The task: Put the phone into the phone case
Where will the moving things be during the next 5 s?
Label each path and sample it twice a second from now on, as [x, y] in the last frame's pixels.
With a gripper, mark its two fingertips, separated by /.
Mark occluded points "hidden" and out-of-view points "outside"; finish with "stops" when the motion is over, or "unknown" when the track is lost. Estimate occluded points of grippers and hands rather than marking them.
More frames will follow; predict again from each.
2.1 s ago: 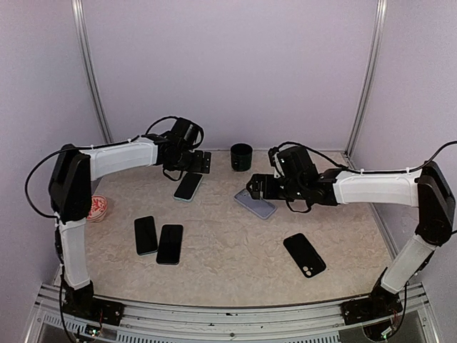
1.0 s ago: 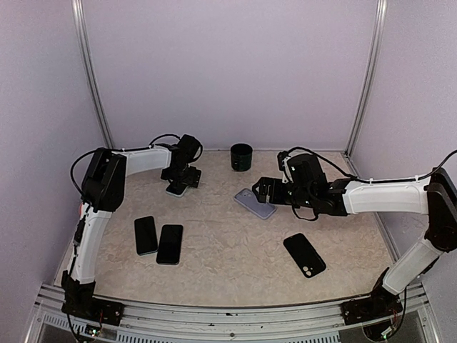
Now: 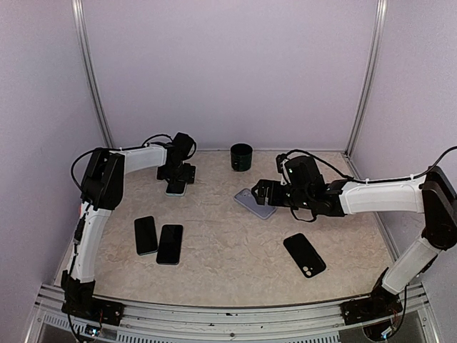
black phone: [170, 244] [170, 244] [170, 244] [170, 244] [170, 244] [171, 245] [179, 251] [183, 254] [191, 252] stops
robot's left gripper: [165, 177]/[188, 180] [171, 167]/[195, 170] [162, 197]/[190, 198] [163, 227]/[191, 226] [160, 233]/[188, 232] [161, 236]/[188, 235] [171, 251]/[199, 249] [167, 262]/[196, 259] [179, 261]/[208, 258] stops
robot's right gripper: [252, 191]/[278, 193] [253, 186]/[280, 187] [241, 201]/[267, 199] [242, 206]/[268, 203] [246, 209]/[272, 207] [246, 210]/[273, 208] [246, 209]/[273, 207] [252, 204]/[279, 202] [244, 202]/[263, 195] [244, 207]/[251, 204] [248, 208]/[249, 208]

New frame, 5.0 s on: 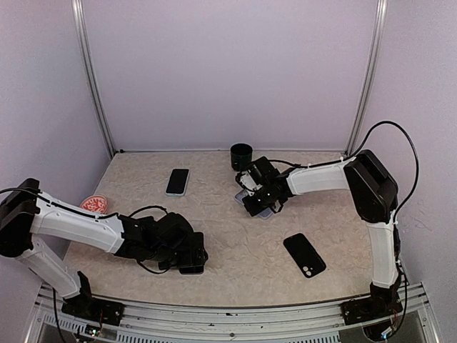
black phone: [191, 252] [192, 252] [193, 252] [196, 252] [204, 249] [208, 249] [208, 249] [208, 249] [207, 249] [205, 248] [203, 248]
lavender phone case: [256, 204] [246, 218] [237, 233] stops
robot's left gripper: [179, 261]/[207, 257] [180, 262]/[207, 257] [181, 261]/[209, 256] [186, 264]/[213, 259] [201, 261]/[229, 257] [165, 232]/[188, 220] [155, 238]/[176, 225] [158, 240]/[180, 228] [160, 240]/[183, 228] [156, 230]/[176, 215] [157, 233]/[178, 219]
robot's right gripper: [248, 208]/[249, 208] [242, 224]/[242, 224] [228, 238]/[229, 238] [225, 238]/[244, 222] [239, 240]/[262, 225] [211, 259]/[233, 237] [199, 263]/[222, 243] [204, 263]/[227, 245] [204, 261]/[222, 248] [203, 261]/[221, 248] [199, 260]/[218, 246]

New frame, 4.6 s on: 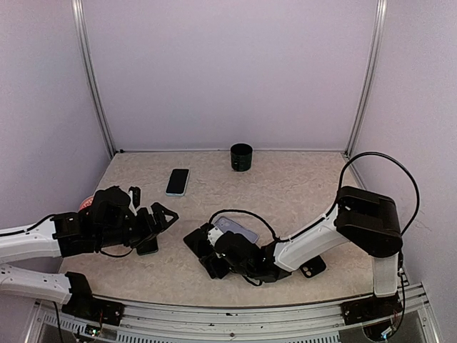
black phone: [204, 248] [202, 248] [201, 249] [201, 249] [212, 252] [218, 255] [216, 253] [214, 252] stops
robot's left gripper: [157, 231]/[177, 216] [157, 234]/[178, 220] [155, 233]/[176, 219] [155, 232]/[176, 218] [159, 235]/[181, 222] [172, 243]/[194, 233] [181, 242]/[199, 232] [185, 242]/[199, 233] [196, 243]/[205, 233] [201, 242]/[205, 237] [204, 241]/[205, 241]
robot's right gripper: [201, 260]/[219, 247] [199, 259]/[217, 245] [197, 257]/[215, 244] [198, 257]/[215, 244] [210, 261]/[225, 247] [216, 265]/[232, 250] [215, 264]/[230, 248] [213, 267]/[227, 249] stops

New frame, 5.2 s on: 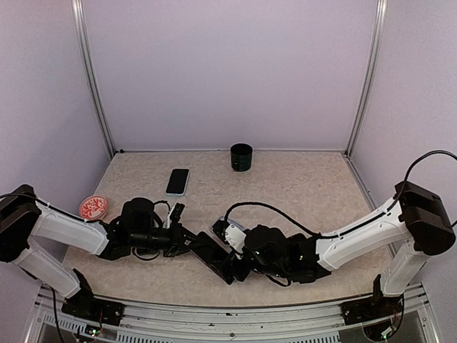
black phone: [212, 254] [214, 231] [215, 203] [225, 203] [233, 204] [235, 202] [238, 203] [243, 208] [251, 220] [253, 225] [247, 228]
robot's left gripper: [203, 244]/[204, 242] [199, 219]/[200, 218] [195, 192]/[195, 191] [206, 192]/[206, 191] [215, 194]/[215, 193] [217, 192]/[217, 192] [218, 193]/[217, 190] [207, 200]/[212, 190] [196, 210]/[208, 199] [193, 216]/[206, 205] [187, 212]/[199, 201]
robot's right gripper: [209, 265]/[229, 241] [233, 230]/[257, 213] [264, 212]/[275, 204] [246, 211]/[250, 207] [238, 210]/[238, 209] [240, 206]/[239, 206] [240, 206]/[240, 206] [252, 206]/[252, 207] [254, 224]/[254, 224] [254, 223]/[255, 224] [246, 227]/[247, 228]

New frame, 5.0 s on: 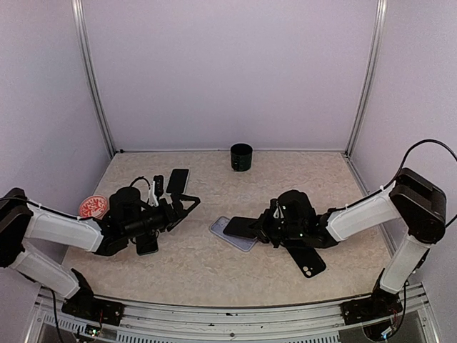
black phone: [247, 229] [243, 229] [239, 228] [234, 227] [228, 228] [223, 233] [226, 238] [227, 239] [225, 239] [223, 243] [222, 245]
lavender phone case: [233, 234] [233, 234] [232, 233] [230, 233] [225, 235] [221, 241] [224, 247] [225, 247] [224, 246] [222, 248] [221, 250]
robot's left gripper: [186, 212]/[198, 200] [184, 214]/[196, 202] [184, 216]/[196, 204] [183, 217]/[195, 205] [180, 216]/[192, 203] [180, 216]/[192, 204] [190, 235]/[204, 223] [202, 243]/[215, 232] [201, 242]/[213, 231] [197, 244]/[211, 232] [193, 241]/[207, 228]
robot's right gripper: [246, 227]/[247, 229] [242, 227]/[242, 228] [238, 229]/[238, 230] [231, 227]/[232, 229] [226, 227]/[226, 228] [223, 235]/[224, 236] [227, 239]/[228, 240] [229, 240]/[230, 241] [227, 241]/[227, 242] [224, 243]/[225, 244] [225, 247]/[226, 248]

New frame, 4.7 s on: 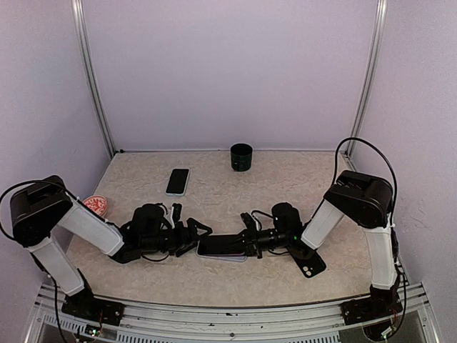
black phone: [222, 245] [221, 245] [221, 245] [221, 245] [221, 244] [224, 242] [223, 239] [220, 237] [219, 230] [216, 224] [219, 222]
lavender phone case: [222, 250] [221, 251] [221, 251] [221, 251] [221, 251] [221, 249] [220, 246] [218, 244] [217, 233] [215, 226] [218, 224]
robot's left gripper: [197, 242]/[211, 231] [193, 243]/[207, 230] [205, 248]/[215, 237] [205, 248]/[214, 240] [206, 247]/[211, 242] [211, 240]/[212, 238] [209, 236]/[210, 234] [206, 233]/[207, 231] [204, 226]/[205, 224] [202, 220]/[203, 219] [204, 219]/[204, 218]
robot's right gripper: [225, 246]/[226, 247] [225, 246]/[226, 247] [225, 246]/[226, 247] [224, 246]/[225, 247] [225, 245]/[225, 247] [224, 242]/[227, 249] [224, 240]/[229, 248] [226, 237]/[233, 247] [234, 230]/[241, 238] [242, 222]/[248, 228] [243, 223]/[247, 225]

